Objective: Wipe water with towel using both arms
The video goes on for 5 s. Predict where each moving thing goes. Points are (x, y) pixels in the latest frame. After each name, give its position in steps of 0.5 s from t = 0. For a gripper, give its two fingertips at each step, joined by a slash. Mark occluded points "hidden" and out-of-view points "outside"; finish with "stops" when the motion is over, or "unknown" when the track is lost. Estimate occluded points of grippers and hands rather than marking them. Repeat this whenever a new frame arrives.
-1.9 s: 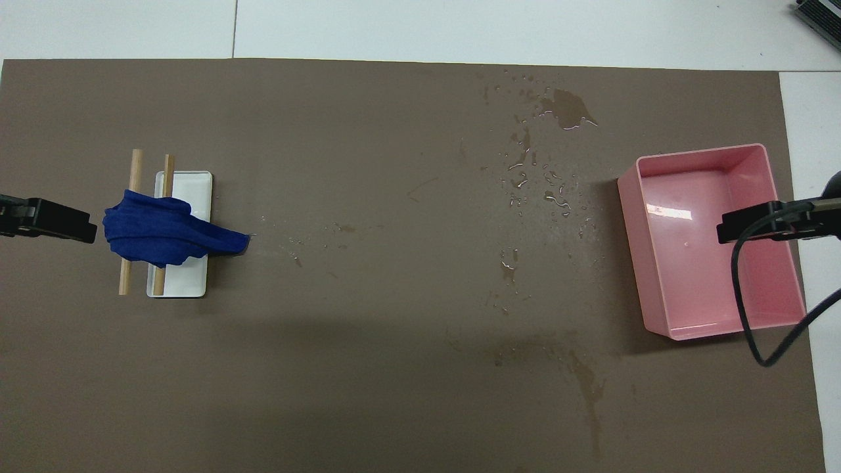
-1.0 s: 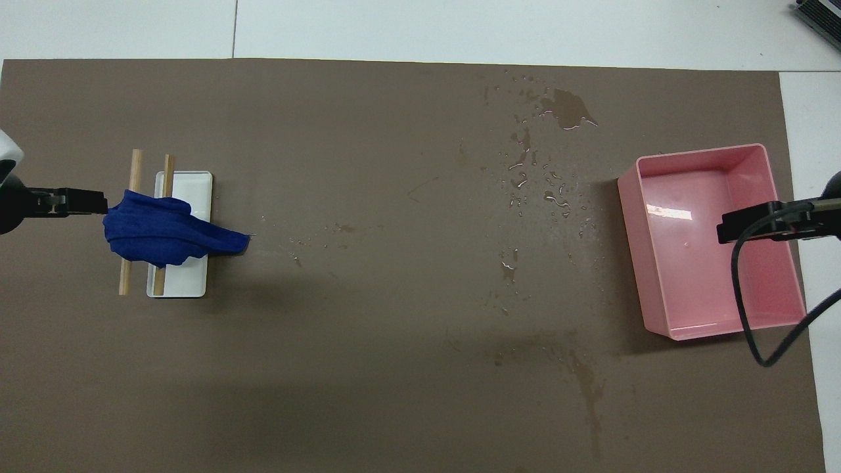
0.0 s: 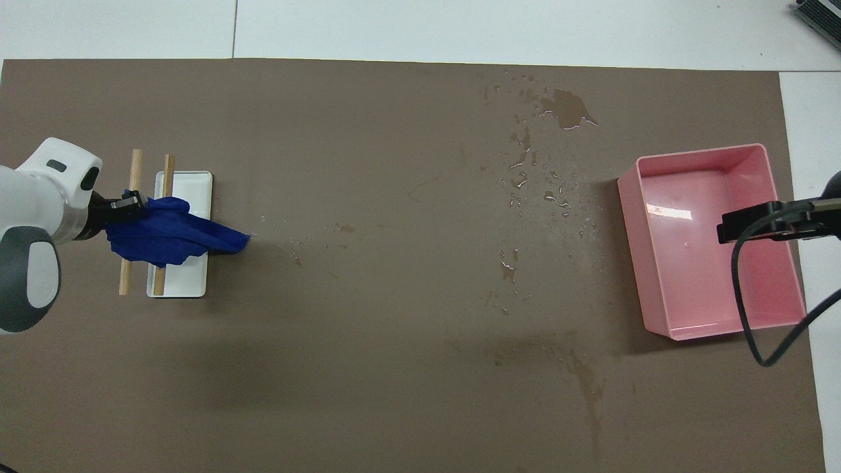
blue towel: (167, 231) (166, 230) (164, 229) (163, 229) (164, 230) (164, 229) (169, 221) (189, 202) (277, 211) (403, 235) (429, 241)
robot's left gripper: (139, 210)/(115, 218) (137, 211)/(116, 218) (116, 208)/(110, 210) (116, 208)/(110, 210) (135, 205)/(86, 220) (132, 216)/(110, 224) (123, 209)/(112, 213) (126, 179)/(119, 188) (242, 189)/(239, 201) (378, 220)/(376, 234) (397, 224)/(396, 238)
robot's right gripper: (801, 231)/(723, 234) (801, 231)/(723, 234) (801, 231)/(723, 234) (801, 231)/(723, 234) (801, 231)/(723, 234) (801, 231)/(723, 234) (801, 231)/(723, 234) (801, 231)/(723, 234) (802, 232)/(724, 235) (811, 234)/(733, 236) (770, 231)/(700, 229)

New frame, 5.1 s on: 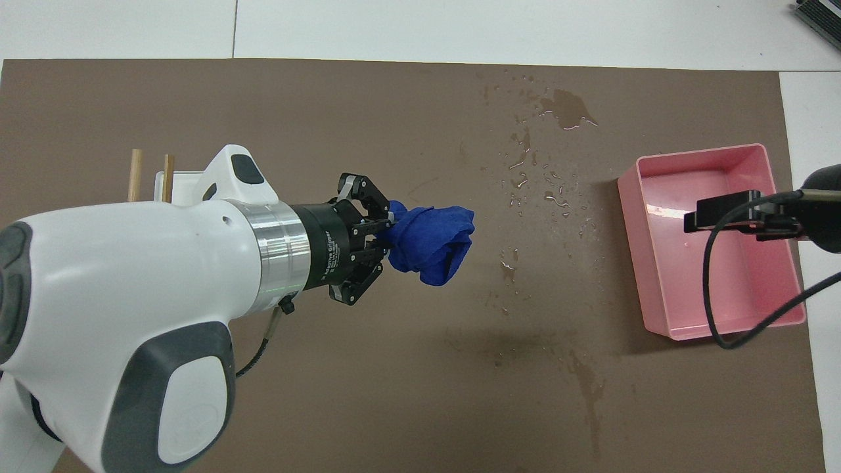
blue towel: (430, 242) (437, 240) (456, 242) (490, 248) (493, 244) (494, 246) (494, 257) (524, 273) (554, 262) (557, 238) (535, 189)
robot's left gripper: (400, 224)/(398, 238) (405, 224)/(404, 238) (437, 222)/(435, 237) (465, 232)/(464, 246) (476, 228)/(476, 242) (477, 231)/(477, 245) (453, 207)/(451, 260) (349, 165)/(326, 225) (264, 203)/(207, 228) (147, 221)/(75, 224) (135, 217)/(63, 214)
robot's right gripper: (750, 233)/(684, 223) (649, 233)/(625, 167) (538, 255)/(525, 187) (521, 264)/(507, 197) (497, 265)/(484, 216) (490, 246)/(487, 234) (496, 257)/(491, 248) (543, 267)/(536, 260) (565, 254)/(556, 252) (543, 229)/(536, 229) (536, 188)/(530, 188)

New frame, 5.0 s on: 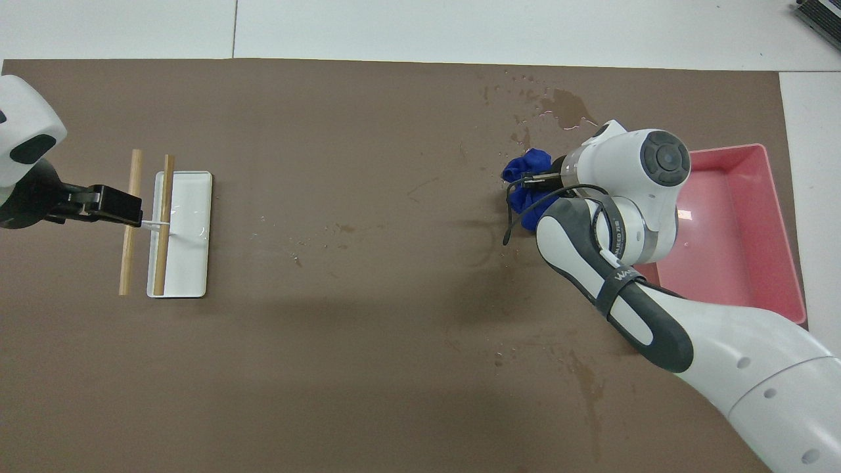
blue towel: (534, 187) (545, 158) (557, 130) (507, 138) (511, 137) (560, 124) (577, 120) (571, 124) (560, 143) (546, 194) (563, 221)
robot's right gripper: (536, 185)/(530, 185) (544, 142)/(537, 143) (563, 123)/(556, 124) (497, 136)/(491, 135) (523, 128)/(517, 128) (570, 116)/(564, 119) (590, 106)/(584, 111) (577, 118)/(571, 122) (560, 150)/(553, 151) (547, 196)/(540, 196) (565, 220)/(558, 220)

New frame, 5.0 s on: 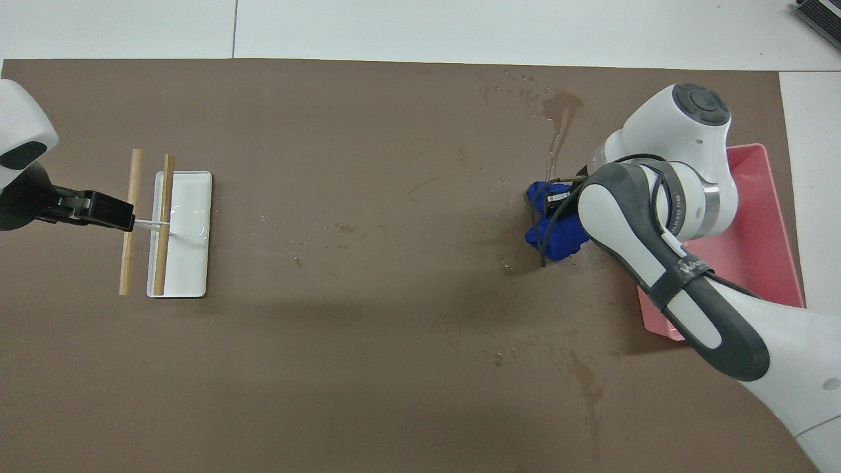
blue towel: (559, 221) (615, 223) (673, 213) (753, 214) (702, 244) stops
robot's right gripper: (561, 220)/(554, 220) (623, 221)/(615, 220) (672, 210)/(664, 211) (780, 213)/(767, 217) (807, 199)/(752, 219) outside/(784, 237) (815, 241)/(737, 252) (795, 207)/(719, 221) (772, 210)/(695, 218) (773, 210)/(696, 218) (779, 217)/(701, 224)

